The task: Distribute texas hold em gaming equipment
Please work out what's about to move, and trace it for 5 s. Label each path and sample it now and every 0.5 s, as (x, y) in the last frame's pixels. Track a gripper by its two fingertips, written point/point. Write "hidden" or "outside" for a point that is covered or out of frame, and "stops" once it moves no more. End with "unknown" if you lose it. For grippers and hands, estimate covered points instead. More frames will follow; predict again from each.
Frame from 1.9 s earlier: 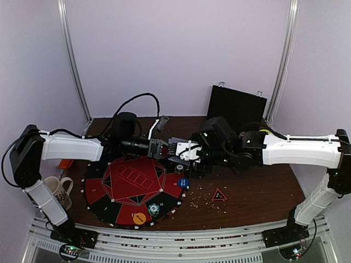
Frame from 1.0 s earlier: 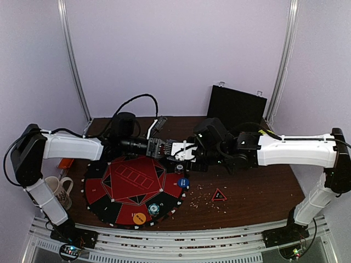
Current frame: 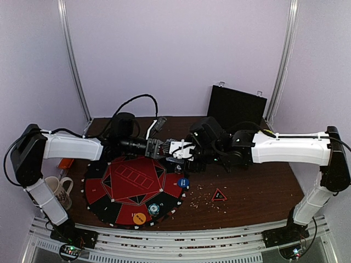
blue-backed playing card: (174, 151) (174, 151) (174, 151) (173, 151) (173, 151) (173, 152) (173, 152) (172, 152) (168, 148) (156, 139) (147, 140)
deck of blue-backed cards: (176, 152) (176, 152) (176, 152) (176, 152) (176, 152) (177, 153) (177, 153) (178, 153) (181, 152) (182, 151) (183, 150)
left gripper: (172, 150)/(172, 154) (172, 150)/(171, 154) (171, 150)/(170, 154) (167, 147)/(166, 151) (165, 146)/(164, 149) (164, 146)/(163, 148) (164, 146)/(163, 152) (163, 147)/(162, 155) (158, 147)/(158, 150) (145, 140)/(145, 142) (137, 141)/(137, 143)
right gripper: (164, 148)/(169, 155) (164, 148)/(169, 155) (164, 148)/(169, 155) (165, 148)/(170, 155) (165, 148)/(170, 155) (165, 149)/(170, 156) (166, 149)/(171, 156) (167, 149)/(172, 156) (169, 147)/(175, 154) (172, 146)/(176, 153) (173, 144)/(177, 152)

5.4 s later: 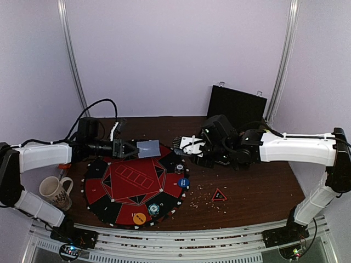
blue-backed playing card: (149, 148) (163, 153) (191, 159) (204, 168) (204, 172) (203, 175) stops
blue-backed playing card: (184, 148) (189, 147) (205, 146) (213, 148) (214, 148) (214, 148) (214, 148) (208, 148) (195, 152) (190, 152) (189, 152)
deck of blue-backed cards: (185, 148) (189, 148) (206, 147) (213, 148) (214, 149) (214, 149) (214, 149) (209, 149) (196, 153) (191, 152) (191, 152)
left gripper: (139, 149)/(139, 151) (153, 153)/(153, 155) (183, 158)/(183, 160) (197, 167)/(197, 169) (198, 171)/(197, 172) (196, 173)/(195, 175) (196, 163)/(194, 166) (192, 145)/(191, 149) (191, 144)/(190, 150) (190, 146)/(188, 154) (189, 148)/(187, 155)
right gripper: (175, 142)/(179, 151) (180, 141)/(183, 150) (198, 138)/(200, 148) (206, 138)/(208, 149) (207, 139)/(209, 150) (207, 139)/(209, 150) (207, 139)/(209, 150) (202, 140)/(203, 150) (187, 145)/(190, 154) (182, 145)/(185, 154) (182, 145)/(185, 154)

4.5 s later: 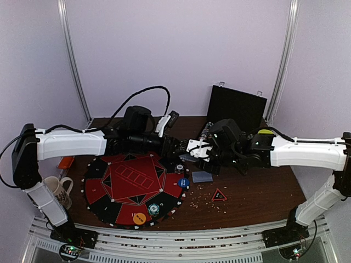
blue-backed playing card: (190, 152) (189, 152) (188, 151) (187, 152) (186, 152) (185, 150) (184, 152) (182, 151) (177, 151) (167, 178) (165, 206)
deck of blue-backed cards: (191, 152) (191, 152) (191, 153) (190, 153) (190, 153) (191, 153) (191, 153) (192, 152) (195, 149) (203, 143) (205, 143)
left gripper: (190, 146)/(188, 154) (189, 148)/(186, 155) (186, 148)/(184, 153) (183, 147)/(182, 151) (182, 146)/(181, 149) (179, 142)/(178, 145) (180, 145)/(179, 148) (178, 144)/(178, 147) (174, 144)/(173, 146) (164, 170)/(163, 172) (165, 197)/(163, 199)
right gripper: (182, 145)/(185, 154) (182, 145)/(185, 154) (181, 146)/(184, 154) (181, 146)/(184, 155) (180, 147)/(184, 155) (181, 146)/(185, 154) (182, 146)/(185, 154) (182, 145)/(186, 153) (186, 141)/(189, 150) (195, 133)/(198, 144) (198, 133)/(200, 144)

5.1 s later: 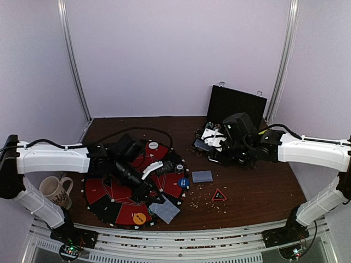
blue-backed playing card: (165, 209) (176, 217) (176, 217) (181, 199) (181, 186) (176, 190) (185, 174) (182, 180) (173, 200) (171, 206) (171, 206)
deck of blue-backed cards: (205, 144) (205, 144) (205, 144) (205, 144) (207, 145) (208, 145) (212, 146) (214, 147) (214, 147) (216, 146) (222, 146)
left gripper: (165, 200)/(163, 202) (179, 208)/(176, 210) (178, 208)/(176, 210) (181, 190)/(180, 192) (181, 178)/(179, 180) (176, 182)/(174, 184) (183, 166)/(182, 169) (181, 172)/(180, 175) (173, 191)/(170, 193) (186, 177)/(177, 181) (200, 166)/(189, 170)
right gripper: (198, 133)/(200, 145) (198, 133)/(200, 145) (198, 133)/(200, 145) (198, 133)/(200, 145) (200, 134)/(202, 146) (201, 134)/(203, 146) (204, 136)/(207, 147) (207, 136)/(209, 148) (207, 136)/(209, 148) (210, 135)/(211, 147) (217, 134)/(217, 146)

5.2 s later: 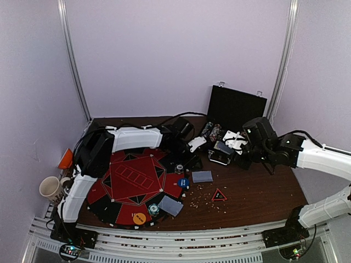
blue-backed playing card: (202, 176) (203, 177) (201, 184) (200, 193) (200, 193) (198, 195) (195, 207) hidden hidden (192, 216) (192, 216)
left gripper: (202, 168)/(191, 172) (203, 173)/(195, 176) (201, 181)/(195, 183) (199, 190)/(193, 192) (197, 201)/(189, 203) (197, 202)/(189, 203) (193, 214)/(185, 217) (188, 223)/(180, 228) (179, 207)/(170, 212) (169, 190)/(158, 193) (167, 199)/(161, 202)

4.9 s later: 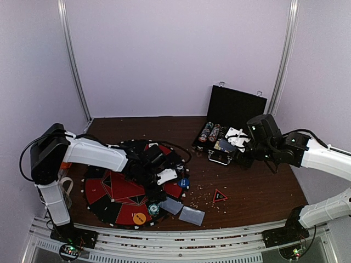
blue-backed playing card: (192, 216) (193, 217) (192, 217) (193, 217) (198, 214) stops
blue-backed playing card: (171, 205) (174, 209) (174, 211) (174, 211) (178, 208) (183, 182) (181, 171) (179, 162) (177, 153) stops
deck of blue-backed cards: (228, 145) (228, 145) (228, 145) (228, 145) (228, 145) (228, 145) (228, 145) (227, 145) (227, 146) (209, 149) (196, 153)
left gripper: (166, 199)/(160, 202) (171, 201)/(164, 203) (175, 205)/(168, 206) (176, 202)/(170, 204) (176, 195)/(172, 198) (177, 171)/(174, 173) (175, 159)/(173, 164) (174, 149)/(172, 156) (172, 138)/(170, 148) (193, 145)/(180, 148) (191, 151)/(183, 145)
right gripper: (224, 132)/(223, 145) (224, 132)/(223, 145) (224, 132)/(223, 145) (224, 132)/(223, 145) (224, 132)/(223, 145) (224, 132)/(223, 145) (223, 133)/(223, 146) (223, 133)/(222, 146) (222, 134)/(222, 146) (204, 138)/(204, 150) (188, 142)/(190, 154)

